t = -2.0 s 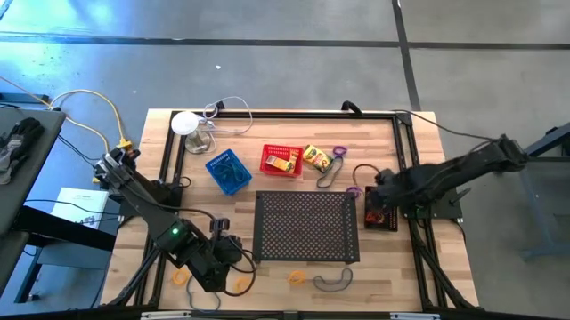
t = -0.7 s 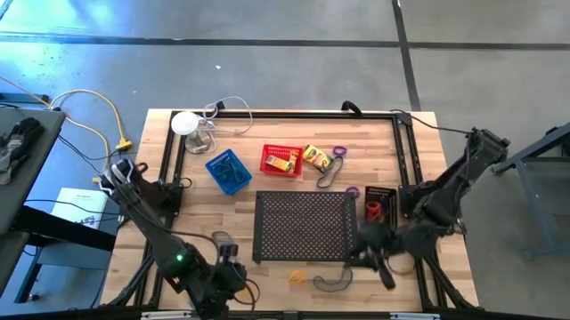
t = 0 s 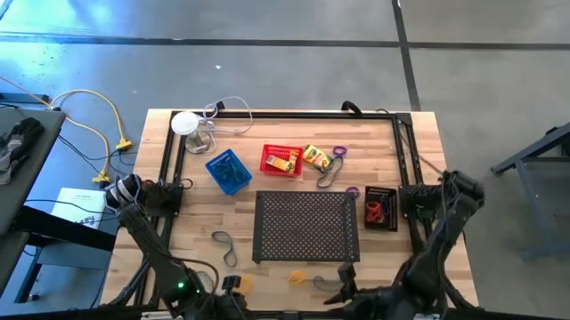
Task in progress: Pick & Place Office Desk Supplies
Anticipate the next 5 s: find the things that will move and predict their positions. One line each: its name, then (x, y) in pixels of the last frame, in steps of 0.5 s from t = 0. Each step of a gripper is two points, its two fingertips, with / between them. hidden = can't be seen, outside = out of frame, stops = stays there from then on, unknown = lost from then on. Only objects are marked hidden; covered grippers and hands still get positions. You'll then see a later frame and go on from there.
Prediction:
large grey-blue rubber band: (333, 281) (333, 281) (333, 281) (333, 281) (333, 281) (333, 281) (321, 287) (304, 310) (292, 308) stops
robot's left gripper: (249, 318)/outside outside outside outside outside outside (272, 316)/outside (279, 301)/(280, 315) (295, 306)/outside (295, 310)/outside (294, 313)/(294, 313)
robot's right gripper: (325, 311)/(323, 305) outside/(338, 317) (346, 298)/(348, 292) (346, 299)/(346, 281) (349, 291)/(348, 276) (344, 290)/(344, 285) (325, 300)/(325, 299) outside outside outside outside

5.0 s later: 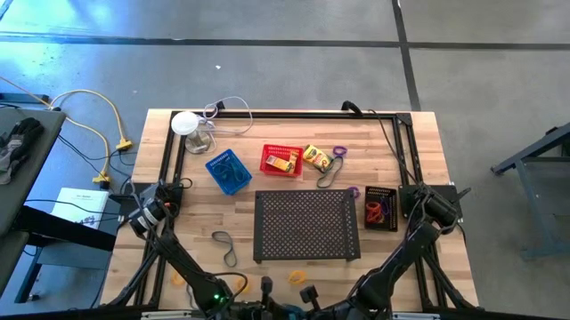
large grey-blue rubber band: (292, 313) (284, 317) (237, 293) (231, 196) (237, 179) (234, 177) (233, 180) stops
robot's left gripper: (294, 313)/(294, 313) outside (243, 285)/(243, 285) (229, 195)/(229, 195) (219, 162)/(219, 162) (217, 163)/(217, 163) (227, 168)/(227, 168) (225, 170)/(225, 170) (226, 167)/(226, 167) (225, 159)/(227, 166) (227, 172)/(231, 178)
robot's right gripper: outside outside outside outside/(292, 318) (290, 318)/(283, 297) (288, 315)/(281, 293) (281, 299)/(276, 278) (281, 296)/(276, 276) (278, 292)/(273, 271) stops

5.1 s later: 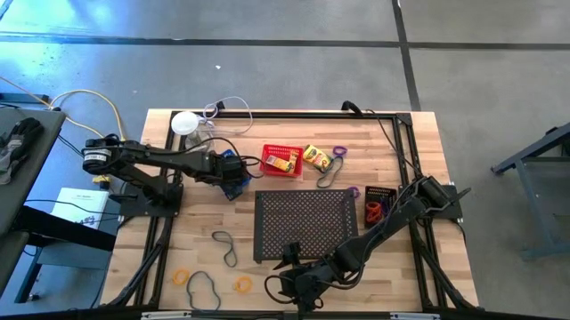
robot's left gripper: (227, 172)/(232, 178) (229, 171)/(231, 178) (229, 174)/(229, 181) (230, 176)/(231, 183) (233, 180)/(235, 187) (234, 182)/(237, 188) (233, 185)/(236, 191) (228, 231)/(228, 238) (233, 259)/(232, 267) (235, 267)/(233, 276) (231, 258)/(226, 266)
robot's right gripper: (278, 291)/(274, 270) (278, 291)/(274, 270) (278, 291)/(274, 270) (278, 290)/(274, 270) (278, 290)/(274, 270) (278, 291)/(274, 270) (279, 293)/(274, 272) (286, 312)/(280, 290) outside/(292, 311) outside/(300, 317) outside/(297, 314)

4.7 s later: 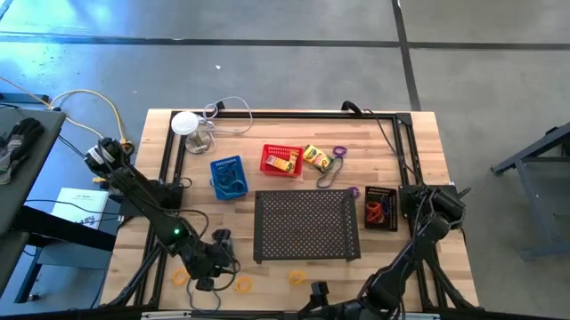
twisted grey rubber band: hidden hidden (224, 248) (224, 248) (224, 248) hidden hidden (235, 205) (239, 183) (236, 183) (232, 182)
robot's left gripper: (235, 265)/(232, 273) (232, 256)/(227, 263) (233, 241)/(229, 248) (231, 241)/(227, 248) (231, 240)/(228, 247) (230, 245)/(230, 245) (235, 231)/(235, 232) (232, 183)/(232, 183) (226, 156)/(226, 156) (222, 161)/(223, 161) (226, 174)/(226, 174)

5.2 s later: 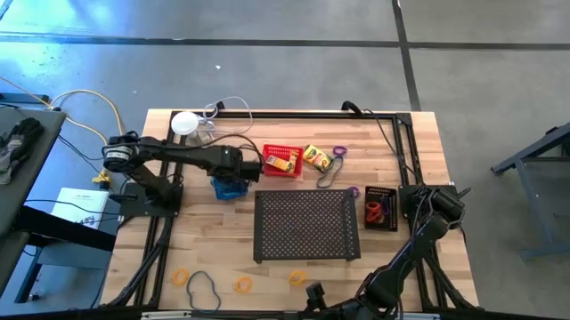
robot's left gripper: (224, 171)/(224, 171) (226, 164)/(226, 164) (224, 164)/(224, 164) (224, 166)/(224, 166) (226, 181)/(226, 181) (226, 177)/(229, 178) (219, 196)/(223, 198) (217, 242)/(220, 245) (240, 282)/(240, 286) (247, 279)/(247, 283) (244, 278)/(244, 282)
robot's right gripper: outside/(297, 318) outside outside outside outside outside outside outside outside outside outside

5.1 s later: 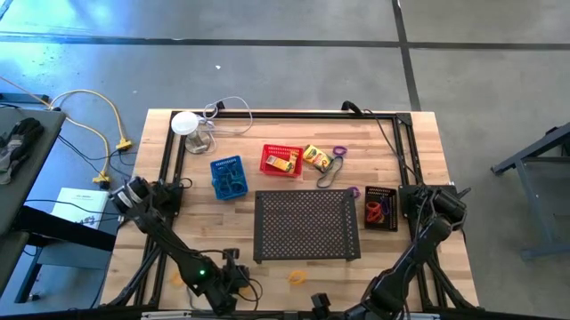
small yellow rubber band: (242, 285) (243, 286) (262, 310) (282, 304) (283, 305) (283, 304) (284, 304) (312, 311) hidden (374, 246) hidden
robot's left gripper: (243, 278)/(243, 283) (241, 280)/(241, 280) (262, 311)/(262, 311) (279, 299)/(279, 299) (280, 297)/(280, 297) (280, 297)/(280, 297) (281, 301)/(281, 302) (283, 305)/(281, 316) (278, 311)/outside (279, 311)/outside (277, 316)/outside
robot's right gripper: outside outside outside outside outside/(281, 302) (279, 316)/(279, 302) (279, 309)/(279, 308) (300, 318)/(300, 318) (359, 296)/(360, 295) (369, 248)/(370, 248) (384, 213)/(385, 213)

